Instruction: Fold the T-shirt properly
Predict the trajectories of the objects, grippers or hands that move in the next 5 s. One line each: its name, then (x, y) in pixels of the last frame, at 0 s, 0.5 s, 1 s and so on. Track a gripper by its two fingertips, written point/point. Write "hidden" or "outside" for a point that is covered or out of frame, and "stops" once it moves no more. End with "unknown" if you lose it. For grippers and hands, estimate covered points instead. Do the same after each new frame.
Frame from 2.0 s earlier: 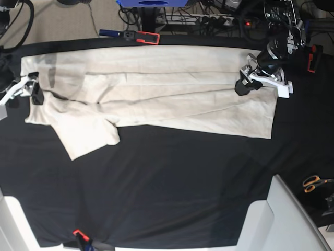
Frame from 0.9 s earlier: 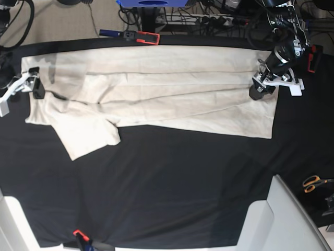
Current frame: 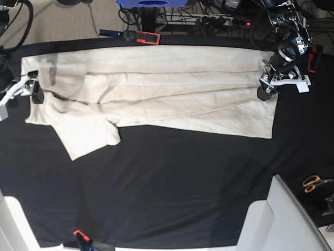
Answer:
robot's left gripper: (268, 89)/(263, 99) (266, 90)/(262, 100) (264, 94)/(260, 104) (248, 95)/(244, 105) (256, 99)/(254, 103) (256, 100)/(254, 104) (258, 95)/(254, 104) (255, 99)/(253, 107) (253, 101)/(253, 101) (262, 102)/(262, 102) (264, 96)/(264, 96)
robot's right gripper: (40, 106)/(18, 109) (40, 105)/(18, 108) (40, 103)/(18, 106) (43, 102)/(21, 105) (43, 102)/(21, 105) (43, 102)/(21, 105) (43, 102)/(21, 105) (43, 102)/(21, 105) (43, 102)/(21, 104) (43, 102)/(21, 104) (46, 102)/(25, 104)

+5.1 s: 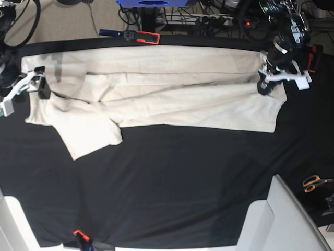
robot's left gripper: (264, 93)/(264, 94) (261, 78)/(261, 78) (260, 78)/(260, 78) (269, 75)/(262, 84) (302, 83)/(294, 92) (309, 80)/(301, 88) (309, 82)/(301, 90) (307, 81)/(299, 89) (307, 83)/(298, 92) (306, 86)/(298, 95) (307, 90)/(298, 99)
robot's right gripper: (46, 102)/(25, 104) (46, 102)/(25, 104) (46, 101)/(25, 103) (46, 102)/(25, 104) (45, 149)/(24, 148) (74, 158)/(54, 158) (75, 157)/(56, 153) (81, 157)/(66, 153) (75, 150)/(75, 150) (63, 147)/(63, 147) (56, 128)/(56, 128)

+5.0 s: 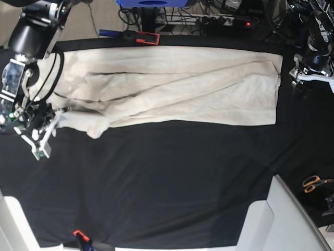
robot's right gripper: (56, 127)/(56, 127) (55, 98)/(55, 98) (57, 80)/(56, 80) (61, 71)/(61, 71) (62, 71)/(62, 71) (63, 75)/(42, 78) (55, 74)/(33, 76) (64, 67)/(43, 67) (54, 67)/(53, 67) (44, 85)/(43, 85) (51, 98)/(50, 99)

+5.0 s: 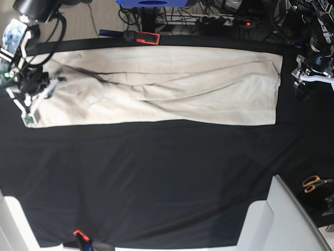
cream T-shirt: (150, 86) (150, 86) (150, 86) (150, 86) (150, 86) (150, 86) (150, 86) (151, 85) (140, 86) (121, 87) (115, 86)
robot's left gripper: (310, 91)/(301, 100) (310, 92)/(301, 100) (311, 89)/(297, 99) (301, 97)/(287, 109) (281, 92)/(265, 102) (272, 93)/(257, 103) (261, 92)/(260, 92) (266, 94)/(265, 95) (239, 103)/(238, 102) (172, 99)/(170, 99) (143, 94)/(141, 93)
robot's right gripper: (49, 98)/(49, 98) (46, 110)/(29, 112) (31, 105)/(9, 105) (35, 96)/(13, 96) (36, 96)/(14, 96) (36, 96)/(14, 96) (36, 96)/(14, 96) (36, 95)/(14, 95) (37, 95)/(15, 95) (37, 95)/(15, 95) (39, 93)/(17, 93)

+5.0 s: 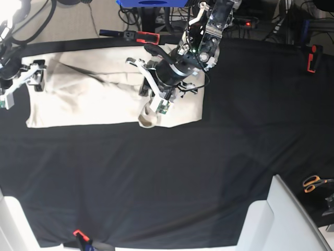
cream T-shirt: (115, 86) (114, 86) (114, 85) (114, 84) (114, 84) (114, 84) (114, 84) (114, 84) (115, 84) (116, 84) (106, 88)
robot's left gripper: (143, 94)/(141, 93) (138, 95)/(136, 94) (137, 92)/(136, 92) (128, 102)/(111, 94) (122, 121)/(106, 113) (210, 93)/(209, 93) (266, 80)/(266, 80) (272, 76)/(271, 76) (267, 69)/(266, 69) (267, 72)/(266, 72) (266, 72)/(266, 72)
robot's right gripper: (39, 93)/(17, 93) (39, 93)/(17, 93) (40, 92)/(17, 92) (39, 92)/(17, 92) (40, 92)/(18, 92) (25, 100)/(4, 95) (31, 95)/(17, 84) (41, 98)/(29, 87) (50, 96)/(38, 85) (59, 92)/(52, 87) (49, 90)/(48, 88)

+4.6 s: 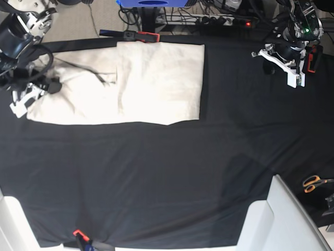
cream T-shirt: (116, 84) (104, 89) (93, 94) (101, 92) (116, 89) (121, 87) stops
robot's right gripper: (59, 90)/(54, 86) (43, 92)/(41, 90) (27, 115)/(24, 114) (60, 113)/(57, 112) (103, 98)/(99, 97) (129, 90)/(125, 90) (138, 91)/(133, 92) (170, 82)/(148, 85) (97, 122)/(95, 121) (94, 110)/(93, 110) (130, 109)/(130, 109)

